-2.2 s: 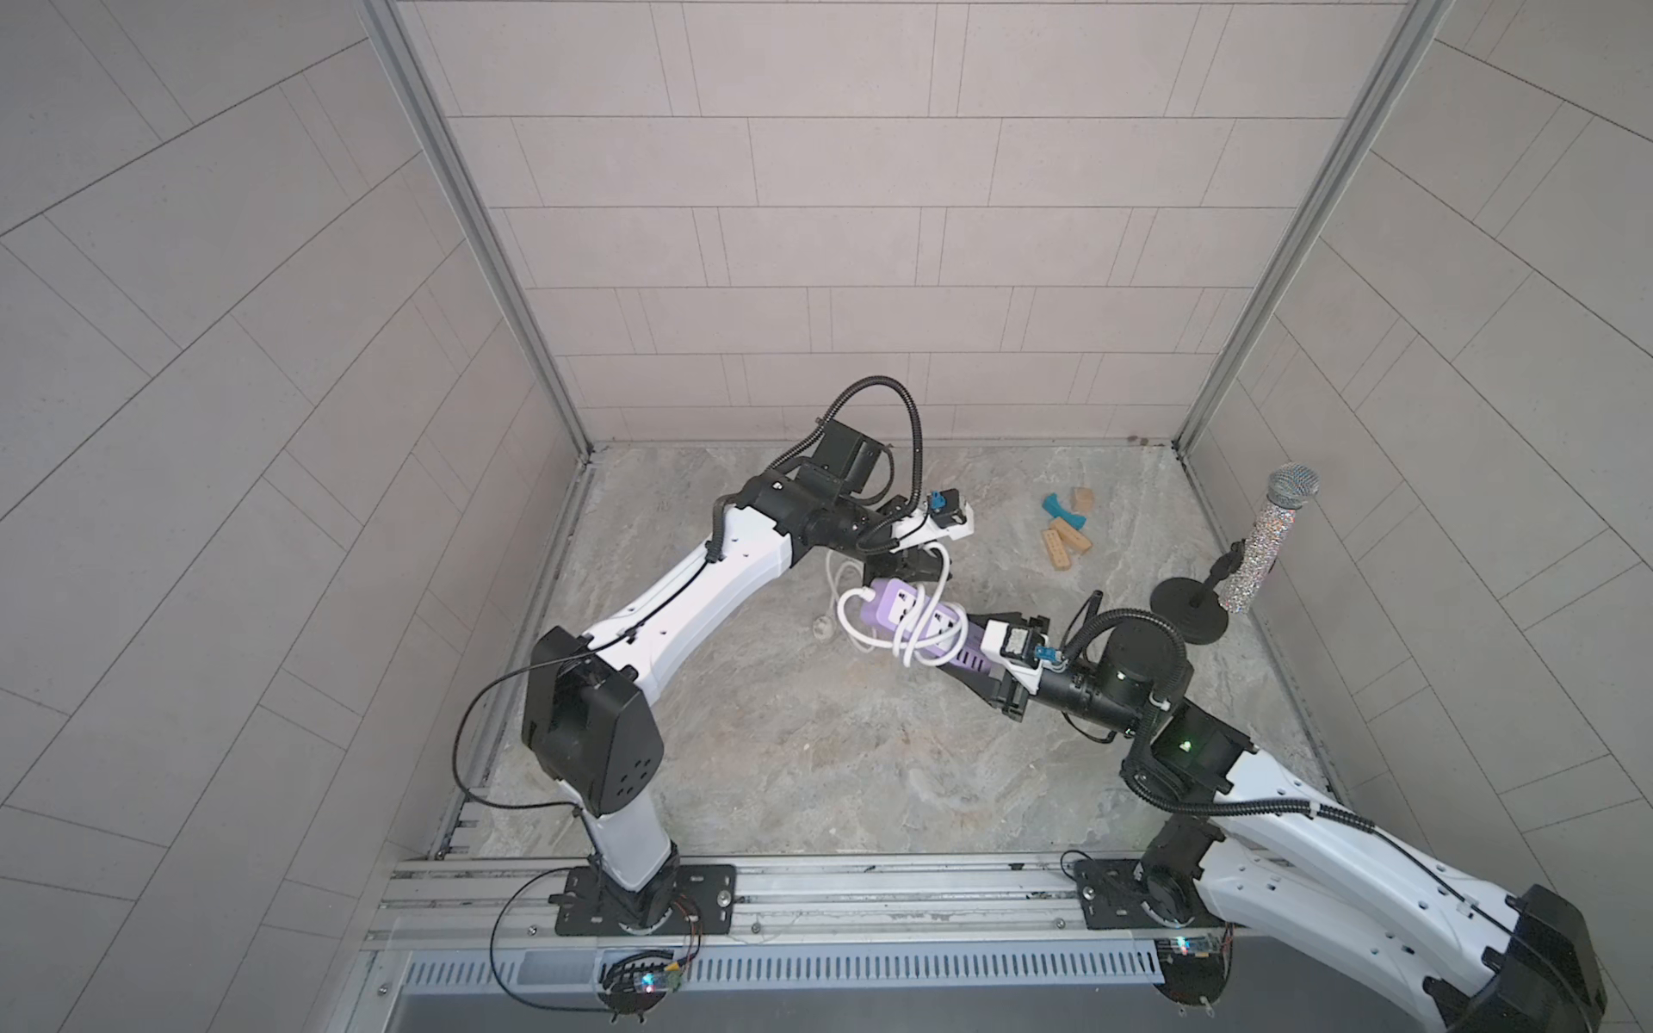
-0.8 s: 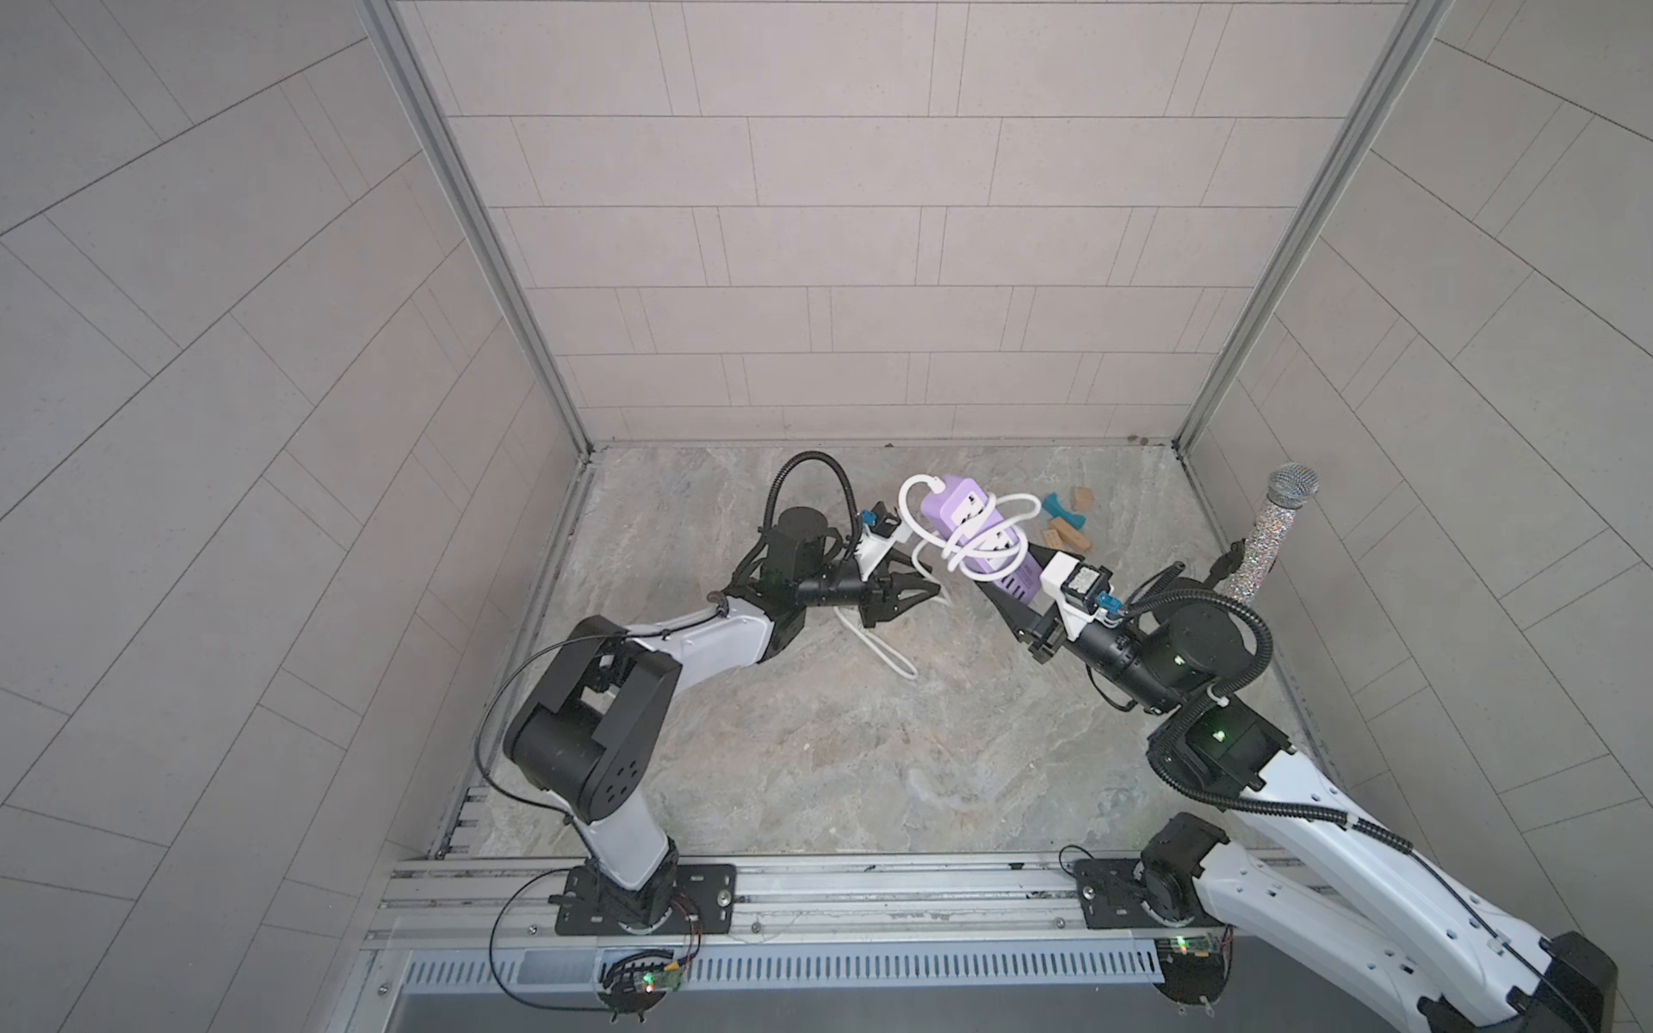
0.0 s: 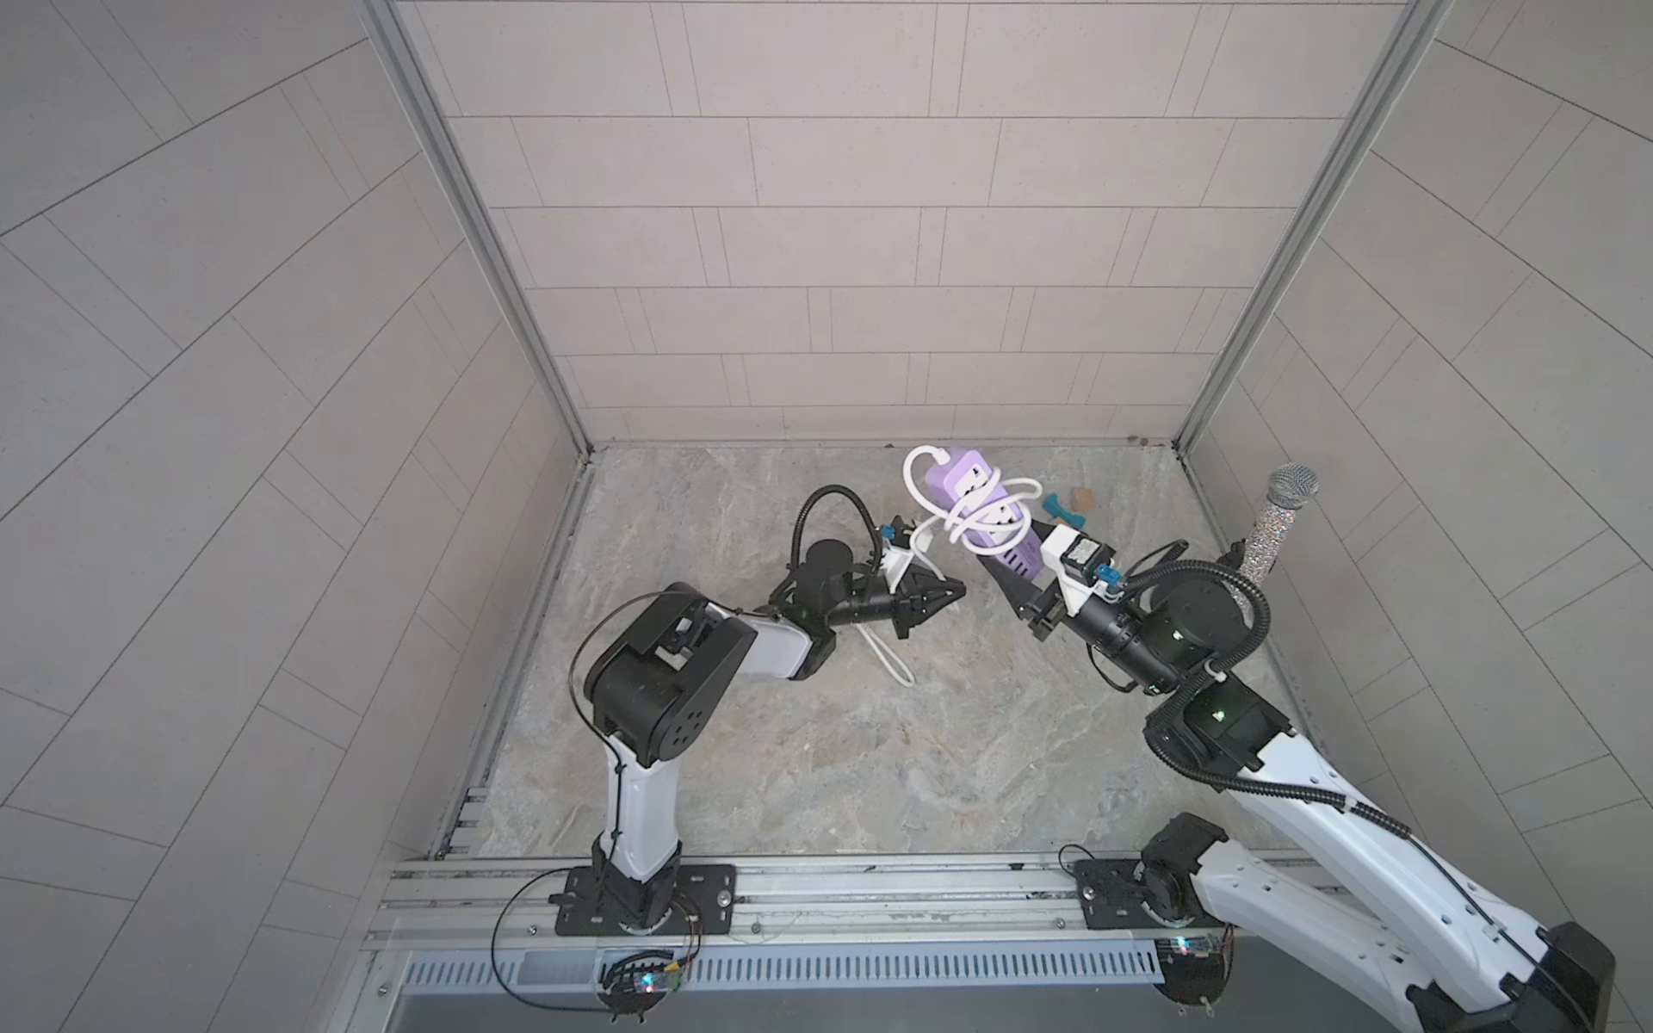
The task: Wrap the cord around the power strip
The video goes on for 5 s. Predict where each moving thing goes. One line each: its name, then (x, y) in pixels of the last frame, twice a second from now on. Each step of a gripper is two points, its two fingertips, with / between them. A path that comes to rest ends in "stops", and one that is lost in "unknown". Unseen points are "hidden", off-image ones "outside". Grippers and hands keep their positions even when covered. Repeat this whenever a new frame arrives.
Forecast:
purple power strip: (989, 516) (1068, 484) (1072, 491) (1016, 552) (966, 626) (969, 611) (984, 568) (1000, 524) (1005, 512) (992, 508) (983, 507)
white power cord: (953, 532) (1001, 511) (1001, 526) (964, 569) (934, 609) (936, 593) (956, 561) (976, 529) (998, 530) (987, 520) (978, 513)
left gripper: (966, 586)/(966, 594) (920, 582)/(922, 589) (904, 602)/(905, 611) (903, 587)/(903, 597) (928, 550)/(928, 560) (931, 523)/(931, 534) (935, 540)/(940, 559) (940, 558)/(948, 584) (939, 567)/(949, 594) (968, 596)/(980, 630) (1009, 616)/(1021, 644)
right gripper: (979, 558)/(1028, 519) (1052, 528)/(1103, 500) (1066, 534)/(1111, 506) (1031, 591)/(1063, 554) (991, 661)/(1013, 616) (978, 653)/(1008, 605) (985, 615)/(1026, 570) (992, 576)/(1043, 535) (994, 564)/(1050, 526) (986, 558)/(1040, 522) (982, 557)/(1036, 519)

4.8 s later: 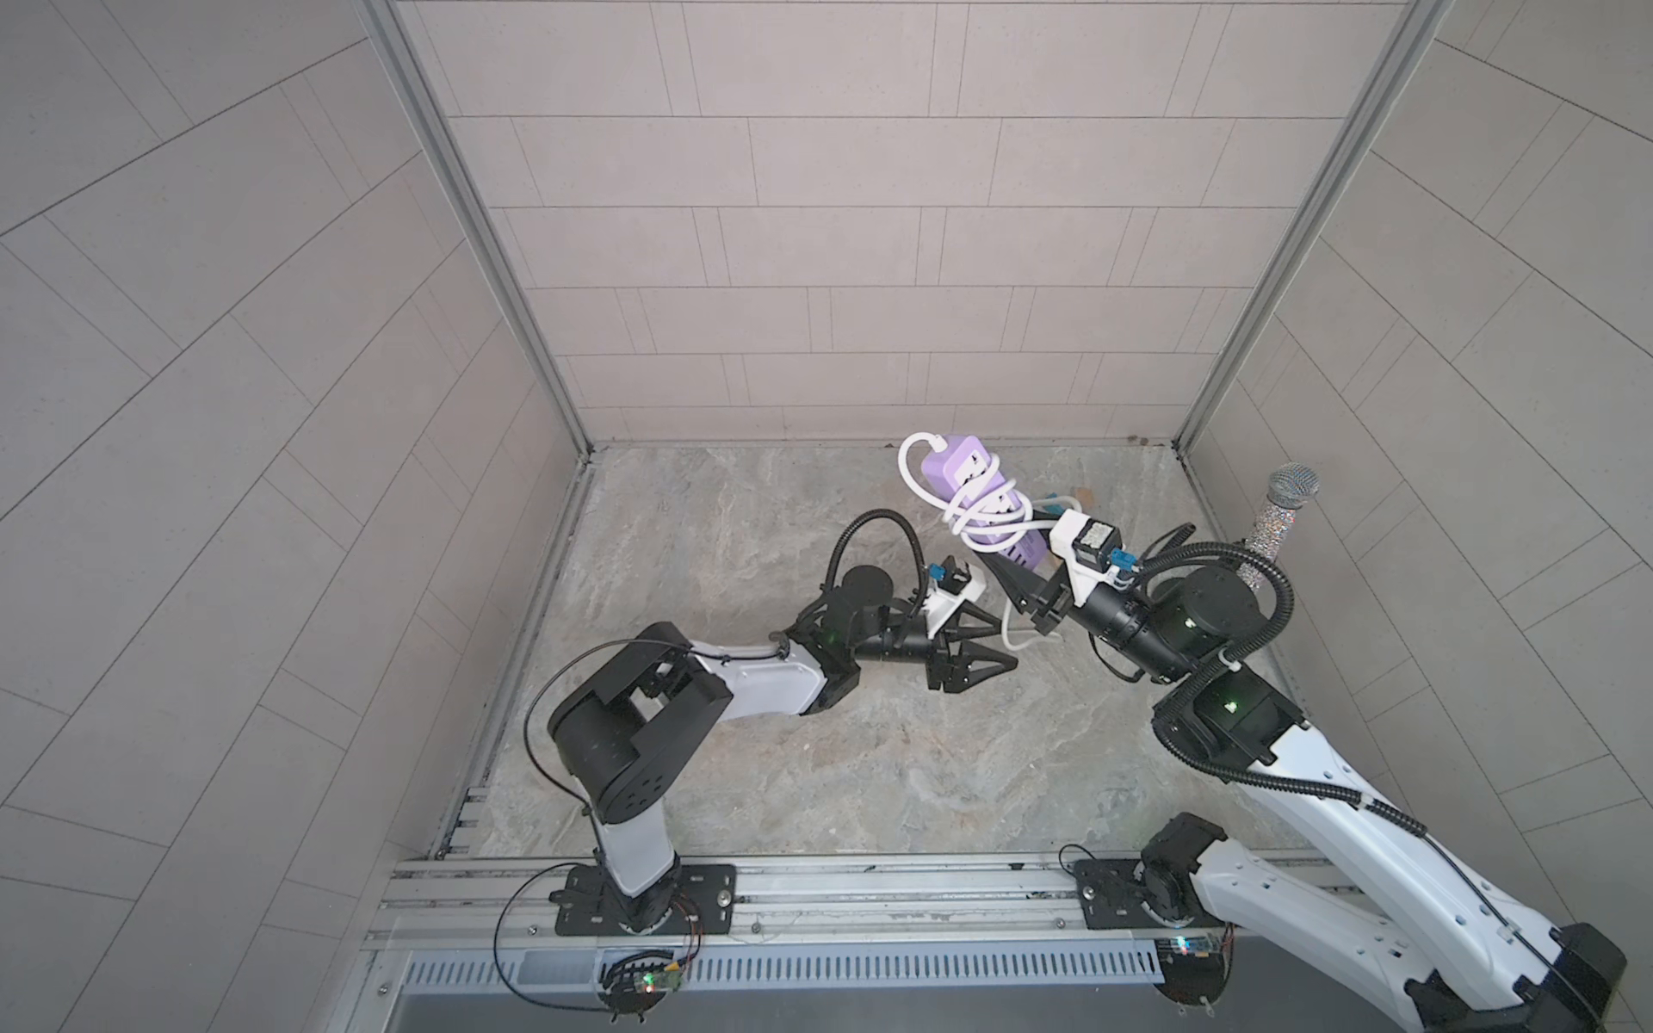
purple power strip: (984, 506) (985, 513) (1015, 520) (1074, 483) (1069, 504) (1047, 546) (996, 592) (949, 623) (940, 602) (945, 573) (938, 581)
white power cord: (979, 514) (977, 513) (989, 515) (1030, 493) (1024, 521) (1002, 557) (963, 594) (930, 622) (917, 604) (907, 576) (907, 578)
left gripper: (1002, 625)/(1018, 664) (992, 596)/(1002, 612) (897, 555)/(902, 563) (885, 577)/(891, 585) (900, 622)/(905, 630) (887, 613)/(889, 623) (895, 583)/(895, 593) (912, 568)/(912, 578) (925, 555)/(925, 566) (907, 532)/(912, 540) (909, 511)/(914, 519)
right gripper: (982, 555)/(1036, 519) (984, 561)/(1037, 523) (1005, 566)/(1057, 529) (1061, 521)/(1112, 494) (1073, 514)/(1111, 495) (1047, 553)/(1081, 529) (1000, 595)/(1025, 566) (968, 625)/(984, 591) (966, 597)/(982, 566) (979, 563)/(989, 529) (963, 576)/(976, 542)

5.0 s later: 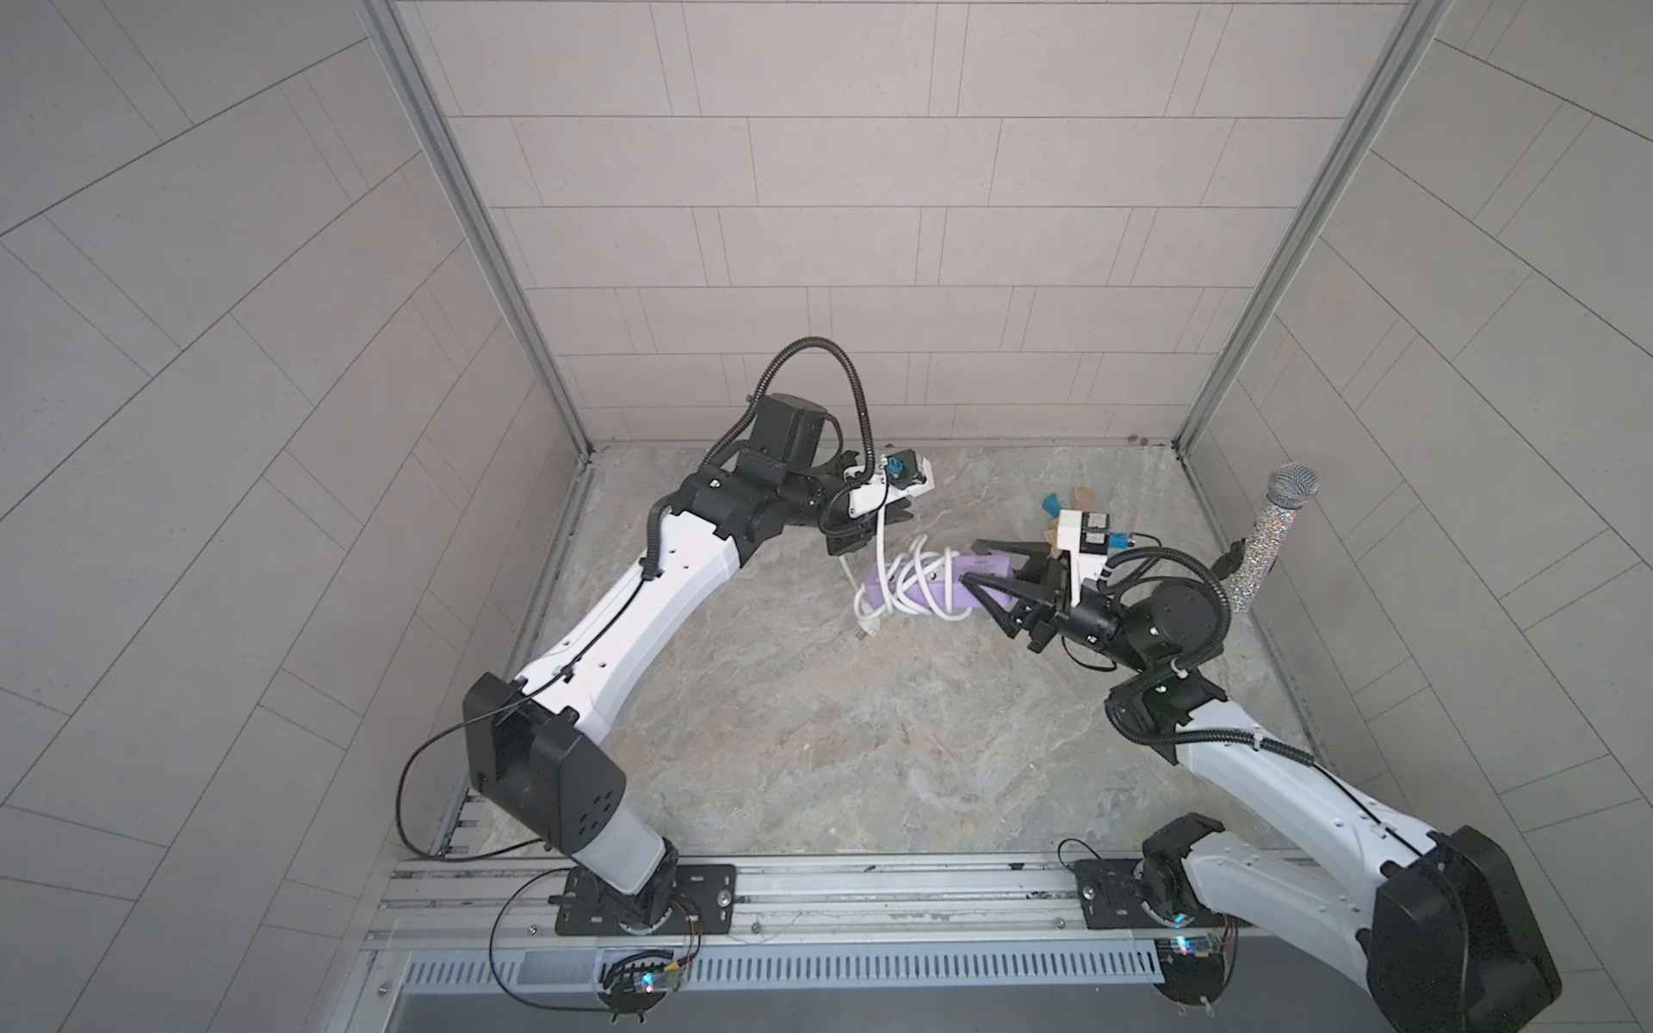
purple power strip: (938, 581) (899, 674) (883, 715) (874, 720) (865, 725) (862, 722) (863, 718) (876, 715) (883, 705) (925, 648) (894, 666)
white power cord: (907, 578) (876, 664) (863, 702) (857, 704) (851, 705) (849, 705) (849, 702) (860, 697) (868, 687) (909, 635) (873, 648)
left gripper: (909, 511)/(914, 519) (870, 576)/(873, 584) (865, 607)/(868, 615) (865, 614)/(868, 622) (865, 621)/(868, 629) (867, 623)/(869, 631) (873, 625)/(876, 633) (873, 628)/(876, 635) (907, 609)/(909, 617) (932, 628)/(935, 635) (948, 597)/(951, 605)
right gripper: (963, 576)/(976, 542) (904, 671)/(917, 633) (894, 721)/(901, 682) (890, 744)/(904, 702) (887, 767)/(906, 722) (883, 770)/(904, 724) (883, 760)/(907, 717) (896, 752)/(920, 710) (904, 739)/(925, 695) (930, 674)/(961, 638) (909, 708)/(935, 661)

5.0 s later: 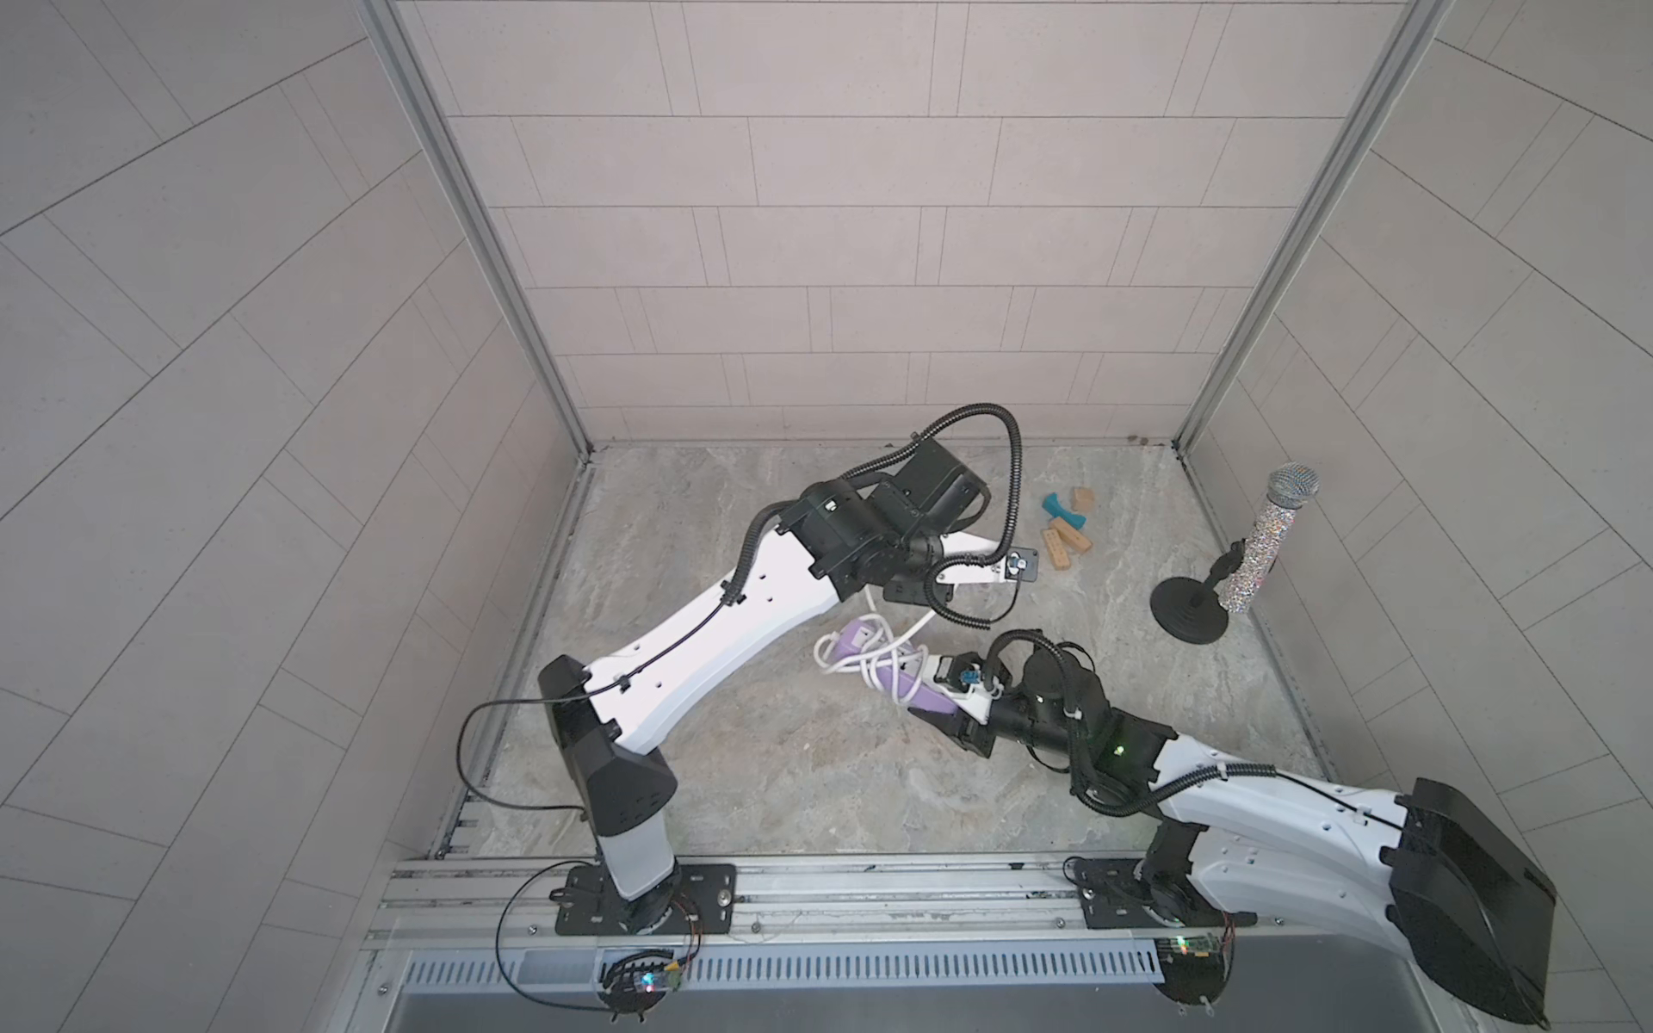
purple power strip: (894, 666) (898, 662) (907, 643) (915, 619) (928, 586) (928, 555) (921, 527) (934, 512) (969, 495) (1024, 491) (1018, 500)
white power cord: (873, 648) (875, 646) (888, 623) (897, 600) (908, 571) (906, 540) (898, 509) (910, 496) (939, 482) (991, 483) (990, 490)
left gripper: (948, 597)/(950, 604) (951, 595)/(954, 603) (930, 560)/(931, 571) (893, 537)/(887, 555) (847, 551)/(833, 577) (869, 572)/(864, 599) (917, 591)/(926, 618) (927, 575)/(936, 591) (903, 549)/(908, 557) (882, 572)/(887, 579) (854, 614)/(857, 622)
right gripper: (909, 708)/(935, 661) (910, 704)/(939, 654) (913, 686)/(948, 633) (914, 665)/(958, 612) (920, 632)/(972, 582) (918, 602)/(972, 553) (913, 573)/(965, 524) (925, 560)/(978, 514) (955, 542)/(1011, 505) (1004, 533)/(1058, 499) (1005, 544)/(1054, 508)

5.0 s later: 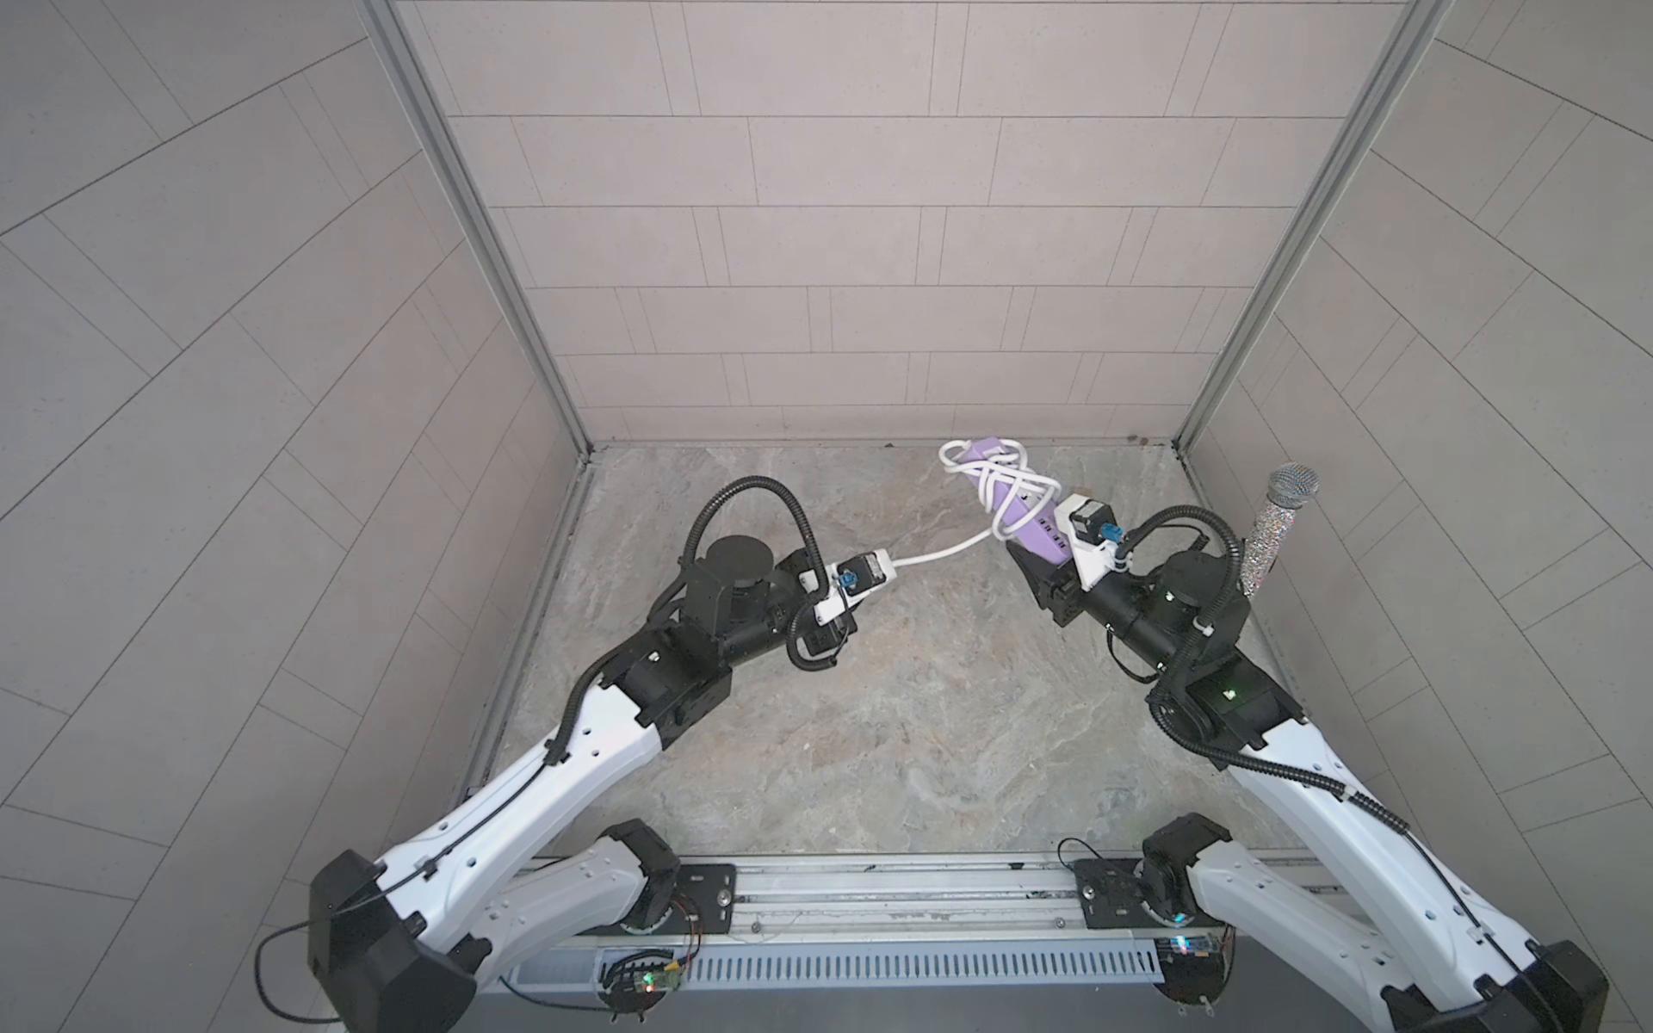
purple power strip: (1018, 501) (980, 546) (950, 596) (938, 620) (925, 644) (923, 638) (925, 620) (883, 677) (871, 713) (871, 738) (873, 789)
white power cord: (989, 491) (958, 538) (928, 587) (912, 609) (895, 632) (887, 625) (888, 612) (866, 653) (870, 693) (877, 719) (899, 752)
left gripper: (852, 617)/(855, 625) (883, 624)/(885, 632) (894, 614)/(897, 622) (896, 613)/(899, 621) (898, 612)/(901, 620) (889, 587)/(892, 595) (882, 572)/(884, 580) (895, 591)/(898, 599) (895, 610)/(898, 618) (892, 610)/(894, 618) (896, 589)/(898, 597)
right gripper: (1005, 545)/(1054, 509) (978, 586)/(1017, 543) (956, 633)/(987, 584) (945, 655)/(974, 604) (934, 676)/(961, 625) (930, 671)/(956, 619) (930, 648)/(958, 606) (930, 635)/(938, 619) (932, 676)/(941, 646) (921, 750)/(931, 708) (913, 792)/(909, 760)

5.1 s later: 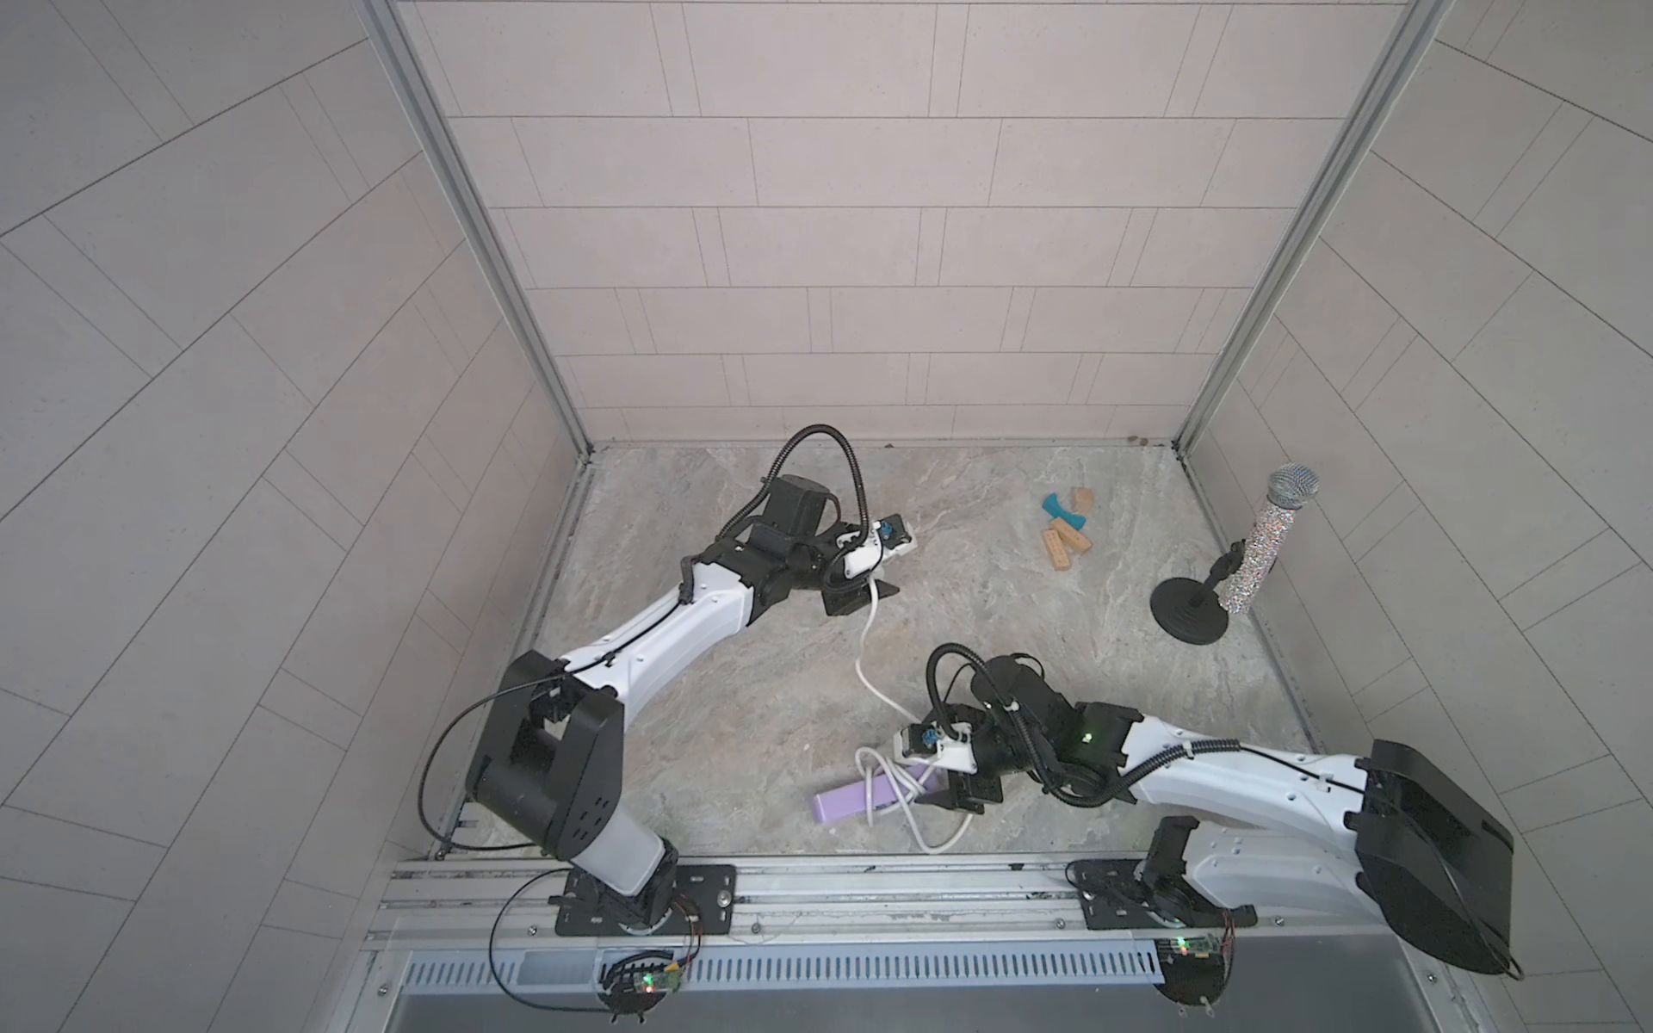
purple power strip: (873, 795) (871, 774) (866, 761) (859, 710) (865, 648) (894, 604) (928, 572) (914, 639) (919, 652) (938, 608) (1002, 524)
white power cord: (901, 757) (905, 746) (904, 723) (894, 689) (893, 656) (907, 625) (918, 592) (906, 609) (908, 593) (917, 547) (956, 514)
left gripper: (896, 586)/(899, 594) (885, 562)/(887, 570) (873, 525)/(875, 533) (863, 505)/(865, 513) (853, 513)/(856, 521) (842, 521)/(845, 528) (802, 501)/(807, 506) (805, 422)/(811, 427) (823, 373)/(828, 379) (832, 361)/(837, 368) (801, 480)/(806, 488)
right gripper: (912, 798)/(907, 767) (904, 795)/(901, 755) (899, 781)/(900, 739) (888, 736)/(896, 696) (893, 684)/(908, 647) (922, 648)/(940, 615) (958, 616)/(975, 584) (951, 677)/(966, 639) (948, 682)/(966, 647) (952, 634)/(975, 606) (1005, 550)/(1030, 532)

